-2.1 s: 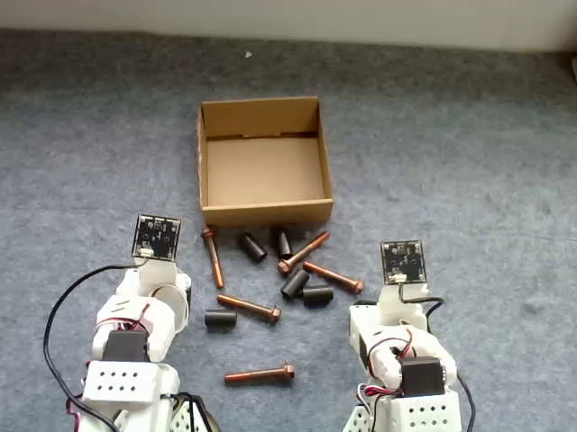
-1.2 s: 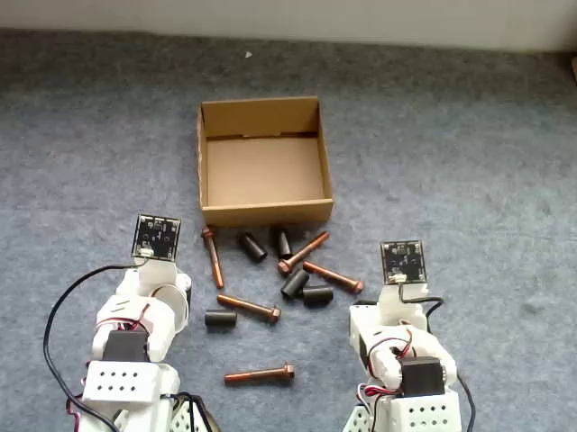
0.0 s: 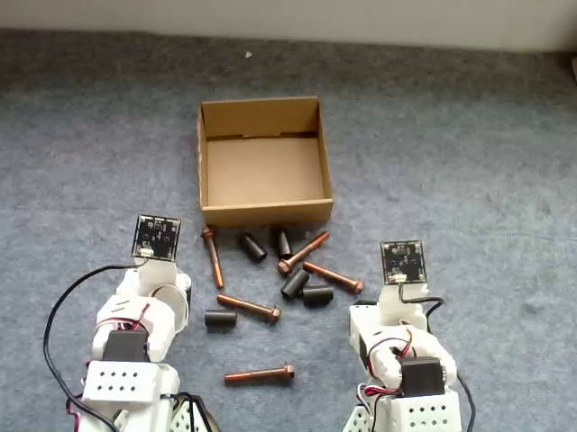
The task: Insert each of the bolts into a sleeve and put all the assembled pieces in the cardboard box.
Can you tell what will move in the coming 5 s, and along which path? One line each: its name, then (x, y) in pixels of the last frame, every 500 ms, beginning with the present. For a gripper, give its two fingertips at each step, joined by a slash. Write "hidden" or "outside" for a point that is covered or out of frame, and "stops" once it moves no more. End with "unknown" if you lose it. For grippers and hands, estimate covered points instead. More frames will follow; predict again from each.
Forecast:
left gripper: (157, 290)/(171, 292) (164, 291)/(179, 293) (151, 291)/(166, 293) (131, 292)/(145, 292) (132, 292)/(146, 293) (132, 292)/(146, 293) (132, 292)/(146, 293) (132, 292)/(146, 293) (132, 292)/(146, 293) (130, 290)/(145, 292) (133, 282)/(149, 291)
right gripper: (380, 310)/(394, 309) (380, 310)/(394, 309) (374, 302)/(396, 300) (367, 276)/(401, 272) (336, 249)/(368, 242) (280, 243)/(307, 231) (272, 245)/(298, 236) (276, 249)/(298, 241) (279, 243)/(296, 238) (302, 227)/(320, 222) (377, 234)/(396, 233)

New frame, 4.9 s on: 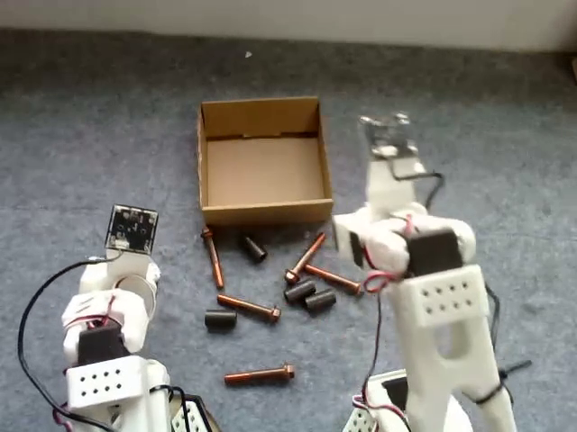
black sleeve: (221, 319) (221, 319) hidden hidden hidden hidden hidden hidden hidden (226, 374) (226, 376)
copper bolt: (260, 375) (260, 375) (260, 384) (260, 393) (258, 403) (248, 415) (238, 428) stops
left gripper: (124, 283)/(139, 286) (166, 278)/(188, 309) (194, 294)/(212, 321) (223, 310)/(237, 334) (245, 319)/(257, 340) (246, 305)/(255, 322) (246, 290)/(254, 304) (241, 276)/(250, 290) (237, 262)/(245, 275) (232, 247)/(241, 261) (216, 227)/(230, 235)
right gripper: (367, 229)/(386, 227) (418, 253)/(437, 257) (436, 254)/(453, 261) (454, 256)/(469, 266) (468, 257)/(482, 269) (468, 257)/(482, 269) (468, 257)/(482, 269) (463, 256)/(478, 268) (459, 256)/(474, 266) (454, 255)/(470, 265) (383, 261)/(400, 263)

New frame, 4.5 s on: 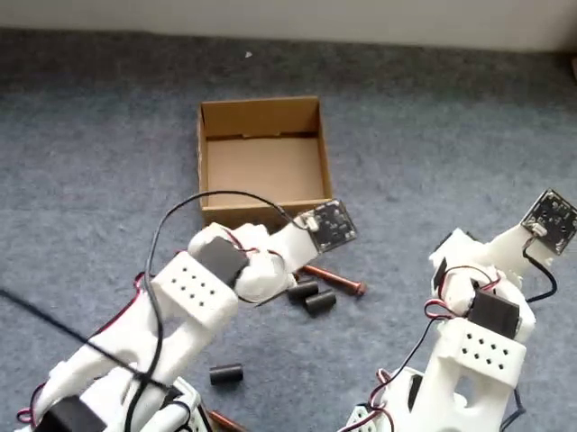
black sleeve: hidden hidden hidden (253, 268) (250, 266) (247, 264) (244, 258) (245, 257) (248, 256) (252, 255) (272, 239)
copper bolt: hidden hidden hidden (194, 186) (210, 199) (227, 212) (224, 216) (233, 222) (241, 231) (249, 242) (271, 233)
left gripper: (232, 247)/(241, 261) (216, 227)/(230, 235) (200, 206)/(218, 208) (184, 185)/(207, 182) (200, 196)/(225, 193) (216, 206)/(242, 204) (211, 206)/(239, 207) (220, 211)/(247, 215) (219, 211)/(253, 219) (215, 209)/(257, 221) (183, 206)/(227, 212)
right gripper: (454, 255)/(470, 265) (383, 261)/(400, 263) (313, 267)/(331, 261) (242, 274)/(261, 259) (239, 273)/(257, 254) (236, 272)/(252, 249) (234, 268)/(249, 242) (235, 269)/(250, 243) (238, 268)/(253, 241) (241, 266)/(257, 239) (260, 242)/(280, 226)

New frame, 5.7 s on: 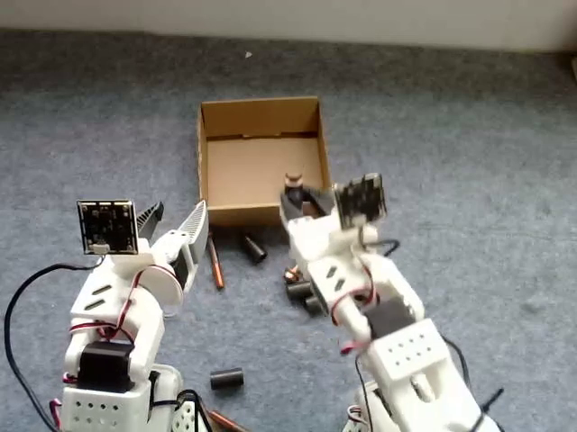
black sleeve: (294, 195) (307, 144) (308, 151) (308, 157) (308, 164) stops
copper bolt: (294, 193) (308, 144) (308, 150) (308, 156) (308, 162) stops
left gripper: (161, 202)/(204, 201) (161, 202)/(204, 201) (154, 203)/(196, 199) (148, 203)/(189, 197) (141, 204)/(181, 195) (141, 204)/(181, 195) (146, 204)/(188, 198) (170, 208)/(214, 215) (182, 231)/(220, 239) (193, 249)/(225, 258) (197, 244)/(225, 249)
right gripper: (282, 195)/(304, 188) (296, 144)/(318, 140) (278, 177)/(301, 169) (260, 209)/(283, 197) (242, 242)/(265, 226) (243, 254)/(265, 241) (262, 247)/(278, 238) (329, 221)/(347, 215) (370, 235)/(388, 233) (402, 246)/(421, 247) (402, 246)/(421, 247)

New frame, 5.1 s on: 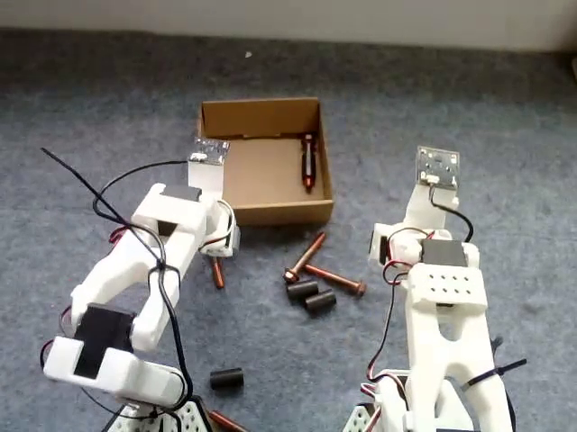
black sleeve: hidden hidden hidden (313, 231) (275, 238) (263, 235) (262, 239) (260, 242) (260, 244) (269, 241) (307, 232)
copper bolt: (213, 257) (211, 257) (205, 218) (203, 182) (220, 163) (242, 176) (245, 186) (248, 197) (254, 215) (267, 234) (306, 228)
left gripper: (198, 243)/(225, 247) (206, 240)/(220, 243) (197, 208)/(215, 211) (193, 177)/(214, 179) (208, 157)/(232, 158) (230, 169)/(254, 171) (233, 179)/(258, 182) (235, 189)/(261, 194) (237, 195)/(270, 204) (227, 201)/(266, 213) (175, 219)/(195, 222)
right gripper: (402, 246)/(421, 247) (402, 246)/(421, 247) (350, 237)/(371, 236) (299, 231)/(323, 228) (261, 241)/(285, 230) (250, 247)/(272, 224) (249, 252)/(269, 226) (249, 256)/(266, 228) (250, 258)/(269, 228) (259, 253)/(280, 227) (293, 234)/(317, 225)

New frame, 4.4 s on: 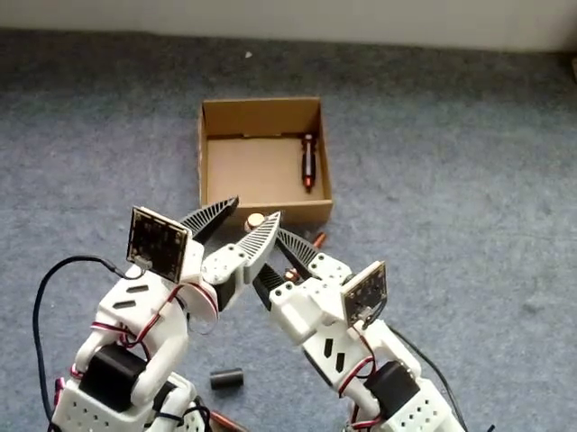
black sleeve: (261, 243) (299, 234) (316, 217) (301, 188) (285, 159) (287, 161) (294, 172) stops
copper bolt: (259, 235) (298, 229) (316, 215) (301, 189) (285, 162) (287, 165) (294, 176) stops
left gripper: (237, 197)/(280, 212) (185, 215)/(209, 220) (154, 227)/(166, 227) (155, 230)/(167, 229) (155, 233)/(168, 232) stops
right gripper: (252, 257)/(273, 228) (286, 237)/(310, 225) (302, 216)/(326, 213) (289, 190)/(311, 186) (276, 164)/(297, 159) (280, 174)/(305, 168) (288, 193)/(318, 185) (296, 250)/(325, 247) (293, 276)/(322, 279) (291, 288)/(322, 290) (292, 290)/(320, 291)

